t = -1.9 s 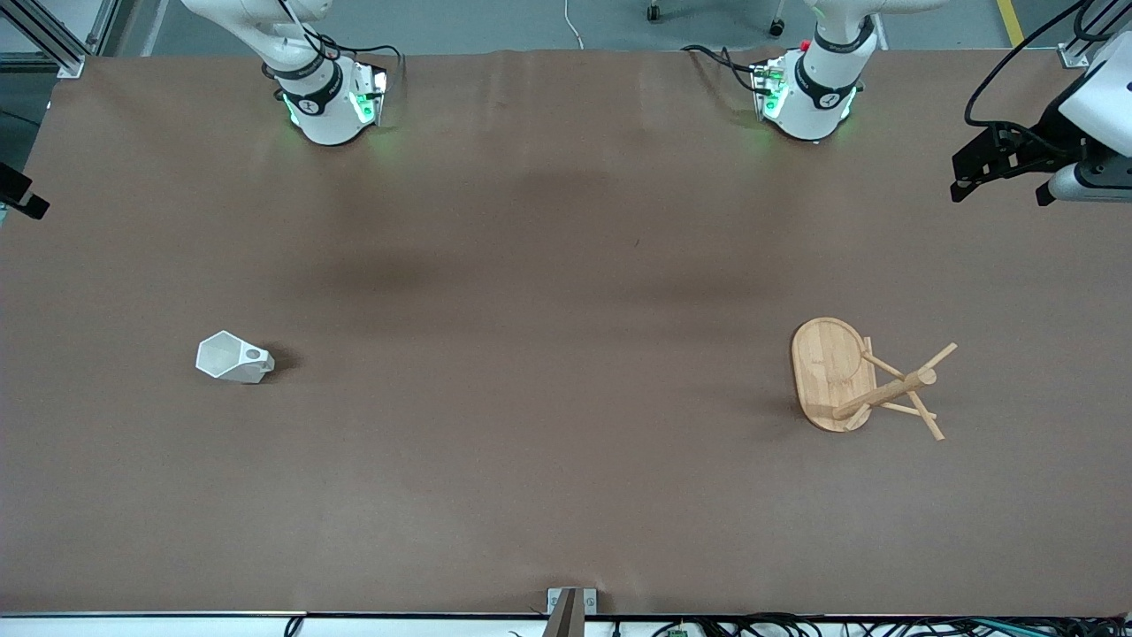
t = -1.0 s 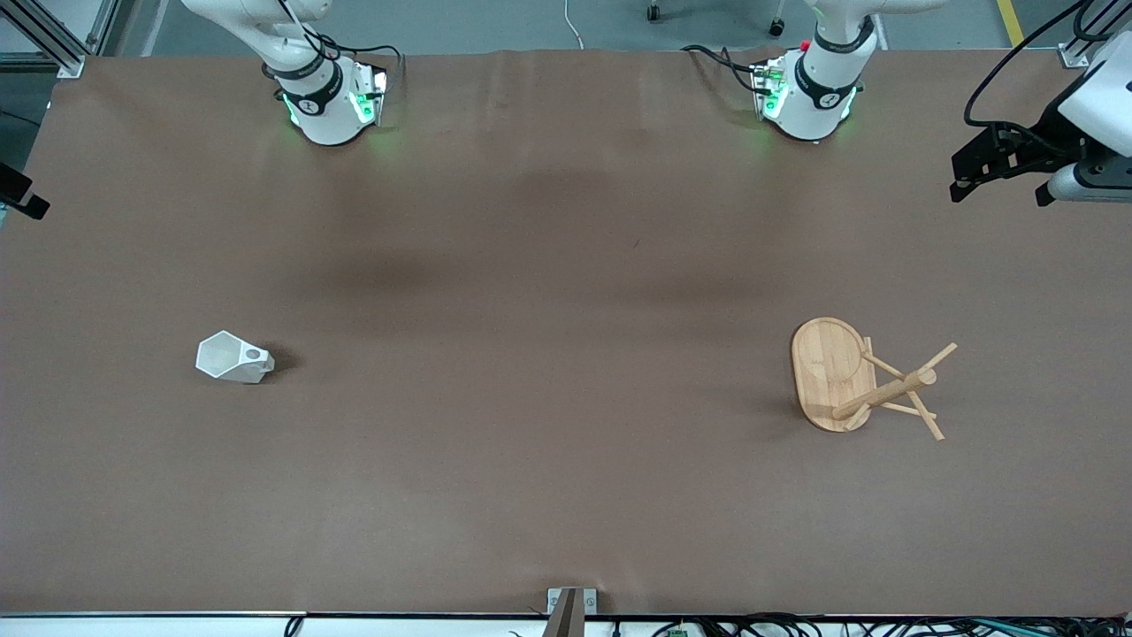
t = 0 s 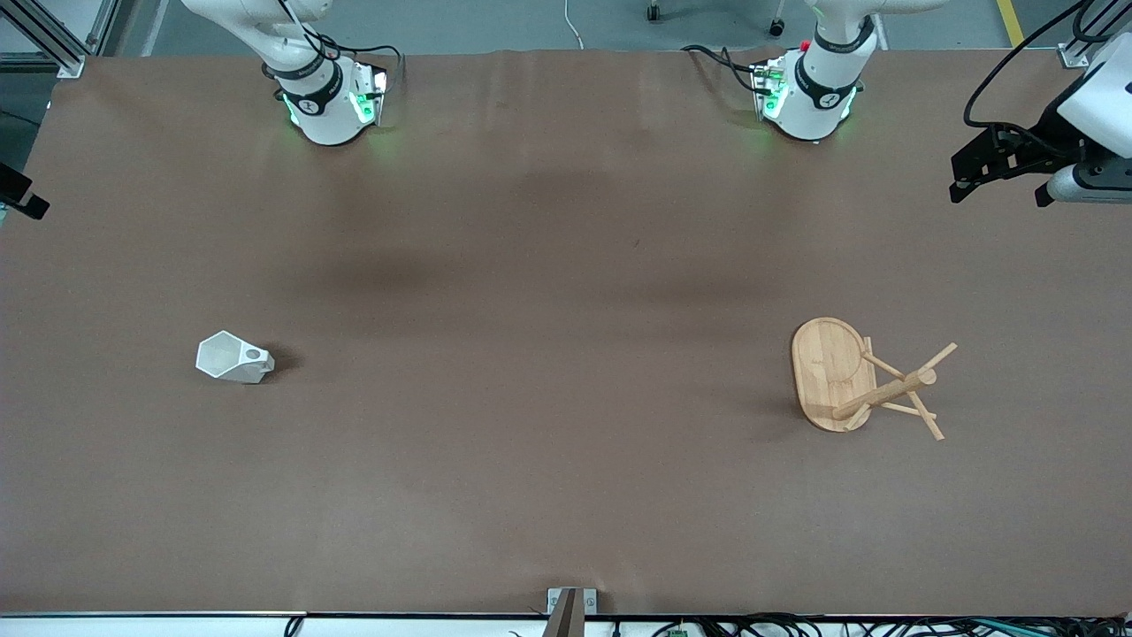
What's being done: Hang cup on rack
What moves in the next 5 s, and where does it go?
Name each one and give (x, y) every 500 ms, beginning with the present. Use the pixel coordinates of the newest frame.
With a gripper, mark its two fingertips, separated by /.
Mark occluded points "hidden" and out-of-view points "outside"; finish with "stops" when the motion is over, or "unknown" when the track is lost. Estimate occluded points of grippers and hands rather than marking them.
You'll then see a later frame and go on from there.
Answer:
white faceted cup: (233, 357) (233, 357) (233, 357) (233, 357) (233, 357) (233, 357) (234, 357) (241, 349) (270, 307) (380, 271) (451, 226)
robot's left gripper: (955, 197)/(1034, 200) (954, 194)/(1033, 197) (952, 193)/(1031, 197) (950, 193)/(1029, 197) (950, 193)/(1029, 197) (950, 193)/(1029, 197) (950, 193)/(1029, 197) (950, 193)/(1029, 197) (932, 195)/(1009, 202) (746, 142)/(812, 173) (598, 84)/(645, 131)
robot's right gripper: outside/(40, 211) outside/(45, 218) (37, 265)/(98, 281) (104, 325)/(159, 332) (156, 346)/(205, 349) (177, 357)/(221, 356) (203, 359)/(221, 359) (214, 352)/(216, 352) (252, 312)/(253, 311) (377, 273)/(378, 272) (481, 219)/(481, 218)

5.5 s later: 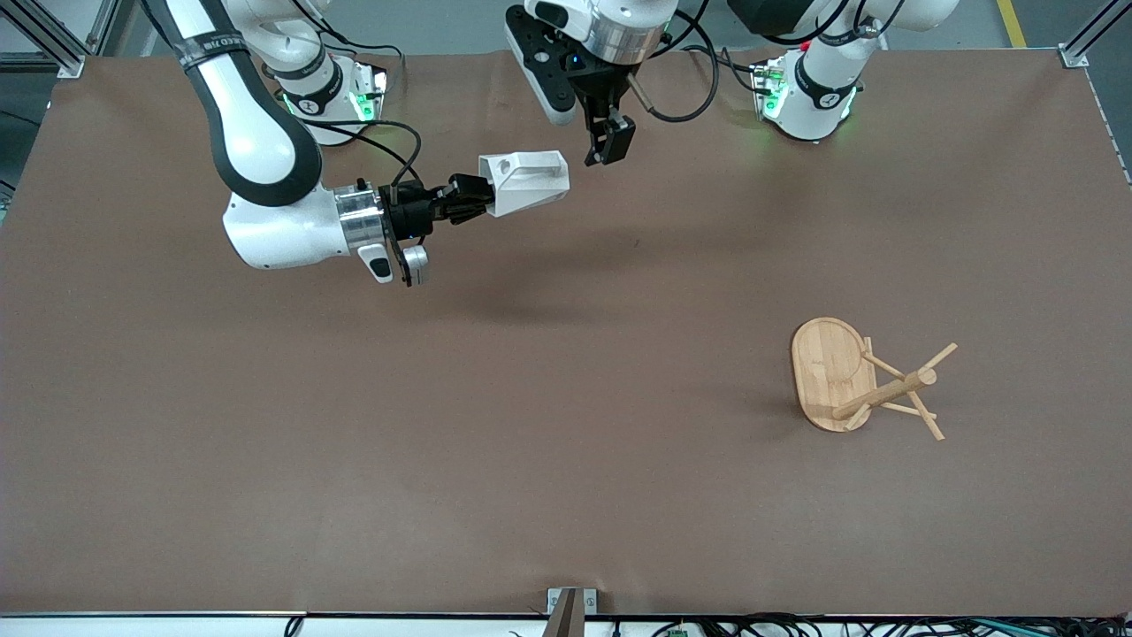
white faceted cup: (522, 182) (528, 174) (533, 167) (534, 165) (534, 165) (536, 166) (566, 211) (621, 266) (683, 304) (746, 319) (777, 326)
robot's left gripper: (559, 106)/(590, 162) (536, 126)/(560, 183) (533, 136)/(554, 192) (548, 137)/(564, 182) (550, 138)/(565, 180) (553, 142)/(569, 183) (582, 178)/(603, 219) (625, 226)/(661, 258) (673, 261)/(715, 282) (740, 279)/(779, 301) (772, 290)/(809, 311)
robot's right gripper: (517, 189)/(518, 188) (528, 180)/(528, 179) (531, 173)/(531, 172) (531, 171)/(531, 170) (529, 174)/(530, 163) (472, 204)/(484, 178) (295, 240)/(334, 230) (55, 250)/(119, 254) outside/(47, 237) outside/(38, 221) outside/(41, 220)

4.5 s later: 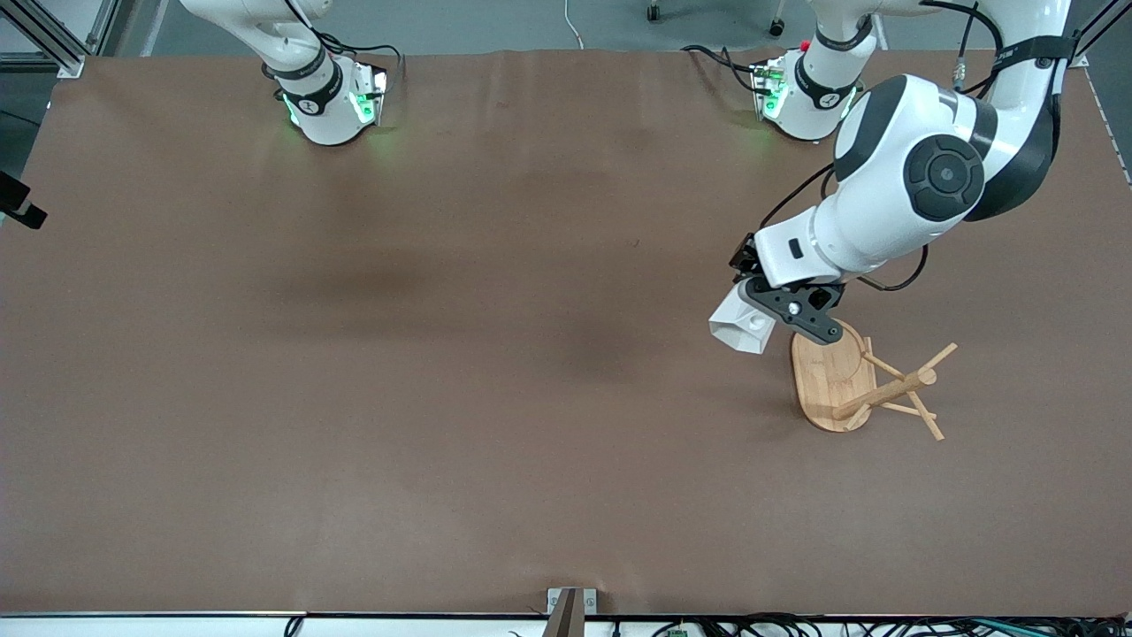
white faceted cup: (745, 318) (776, 325) (792, 338) (808, 350) (823, 354) (842, 359) (849, 361) (854, 365) (857, 374) (867, 384) (867, 384)
robot's left gripper: (738, 279)/(777, 302) (769, 289)/(807, 310) (800, 301)/(839, 321) (799, 315)/(837, 335) (817, 321)/(854, 339) (826, 325)/(864, 341) (828, 326)/(865, 341) (836, 332)/(874, 346) (835, 340)/(877, 354) (848, 336)/(903, 347) (894, 286)/(960, 292)

